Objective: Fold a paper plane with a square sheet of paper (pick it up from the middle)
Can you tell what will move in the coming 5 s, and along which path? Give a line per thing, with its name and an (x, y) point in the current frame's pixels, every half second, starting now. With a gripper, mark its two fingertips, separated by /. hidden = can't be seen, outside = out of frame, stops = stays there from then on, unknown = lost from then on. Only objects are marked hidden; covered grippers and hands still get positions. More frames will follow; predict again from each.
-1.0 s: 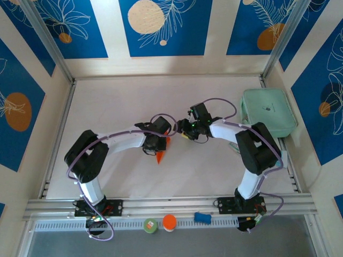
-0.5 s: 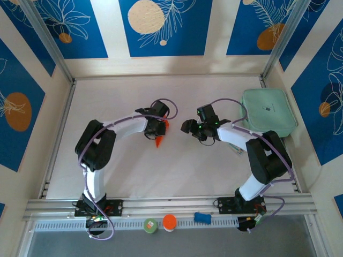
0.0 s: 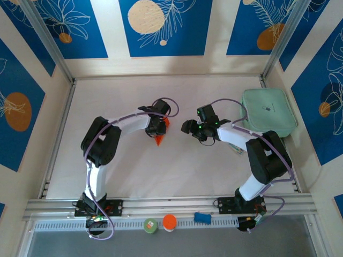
orange paper plane: (161, 127) (161, 123) (159, 116) (158, 108) stops
robot's left gripper: (156, 132)/(160, 132) (155, 132)/(160, 132) (153, 123)/(160, 123) (154, 115)/(160, 115) (154, 115)/(161, 115) (154, 114)/(161, 114) (153, 107)/(162, 106) (121, 103)/(140, 101) (84, 133)/(103, 126) (95, 129)/(114, 128) (98, 122)/(117, 122)
robot's right gripper: (184, 130)/(194, 134) (184, 130)/(194, 135) (184, 132)/(195, 136) (185, 131)/(197, 136) (185, 131)/(197, 136) (185, 131)/(197, 136) (186, 130)/(198, 135) (198, 113)/(217, 115) (223, 125)/(242, 127) (221, 122)/(239, 122) (216, 121)/(233, 120)

